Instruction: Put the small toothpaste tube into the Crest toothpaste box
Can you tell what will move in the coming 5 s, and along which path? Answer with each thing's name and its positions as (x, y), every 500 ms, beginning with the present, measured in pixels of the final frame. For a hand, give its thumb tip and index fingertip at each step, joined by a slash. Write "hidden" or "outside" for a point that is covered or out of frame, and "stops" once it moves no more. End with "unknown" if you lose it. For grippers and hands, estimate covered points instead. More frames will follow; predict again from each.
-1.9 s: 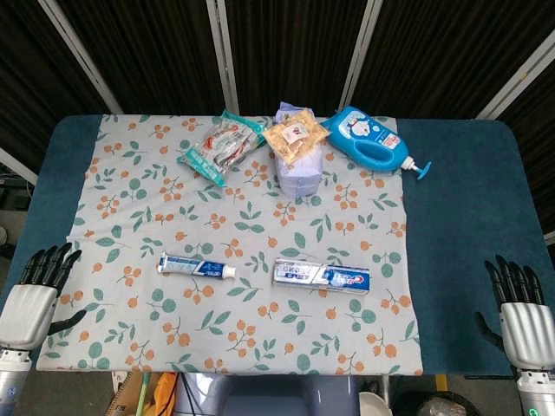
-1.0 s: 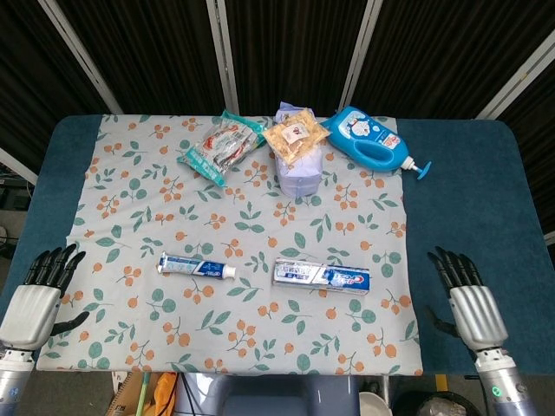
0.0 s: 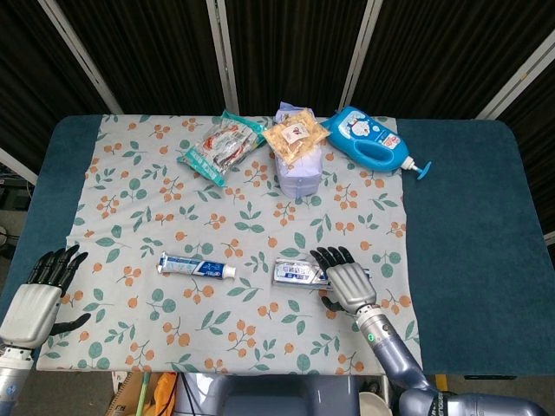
small toothpaste tube: (196, 267) (196, 267) (196, 267) (196, 267) (196, 267) (198, 268) (197, 262) (203, 237) (233, 235) (256, 236) (280, 237)
Crest toothpaste box: (322, 276) (322, 277) (334, 277) (351, 272) (365, 265) (366, 265) (370, 266) (376, 271) (376, 277) (376, 280) (375, 283)
left robot hand: (90, 315)/(88, 253) (91, 315)/(88, 253) (107, 298)/(106, 239) (137, 283)/(141, 232) (174, 275)/(184, 238) (191, 277)/(196, 254) (191, 271)/(195, 250) (195, 244)/(205, 222) (218, 237)/(236, 219) (243, 237)/(262, 221) (268, 239)/(286, 222)
right robot hand: (323, 297)/(311, 251) (321, 293)/(317, 261) (334, 291)/(331, 260) (350, 285)/(348, 254) (362, 279)/(364, 248) (363, 279)/(365, 248) (368, 280)/(370, 249) (374, 286)/(377, 253) (373, 292)/(376, 258) (372, 295)/(375, 261) (370, 298)/(373, 263)

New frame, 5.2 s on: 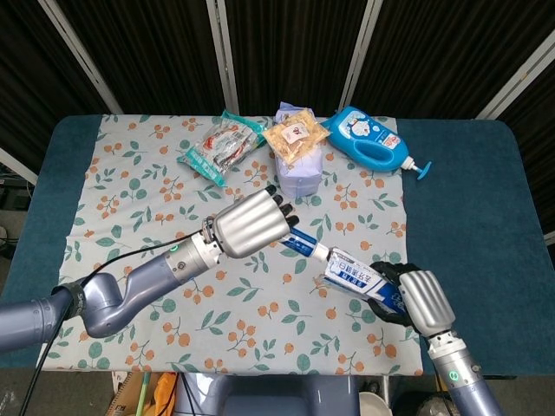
small toothpaste tube: (290, 237) (316, 250) (330, 237) (357, 221) (394, 215) (443, 218) (479, 226) (456, 228) hidden hidden hidden
Crest toothpaste box: (374, 284) (375, 283) (365, 278) (353, 265) (373, 250) (405, 237) (428, 232) (420, 237) (427, 240) (424, 250) (398, 283)
left robot hand: (278, 239)/(296, 222) (304, 251)/(322, 236) (317, 225)/(322, 206) (345, 216)/(377, 187) (341, 200)/(392, 168) (284, 187)/(309, 148) (138, 214)/(140, 156) (108, 275)/(119, 234) (107, 291)/(112, 242) stops
right robot hand: (369, 300)/(372, 265) (369, 299)/(373, 263) (355, 284)/(366, 248) (351, 277)/(373, 242) (369, 268)/(395, 230) (390, 249)/(425, 209) (412, 243)/(444, 200) (407, 248)/(441, 207) (415, 251)/(452, 204) (413, 253)/(444, 221) (384, 284)/(403, 252)

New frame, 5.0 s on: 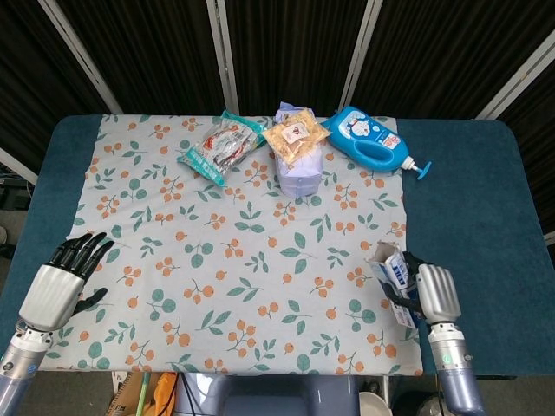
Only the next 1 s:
Crest toothpaste box: (398, 283) (378, 297) (377, 300)
left robot hand: (107, 289)/(114, 242) (107, 289)/(113, 242) (103, 289)/(102, 236)
right robot hand: (384, 284)/(403, 252) (361, 308)/(362, 259) (401, 301)/(401, 250)

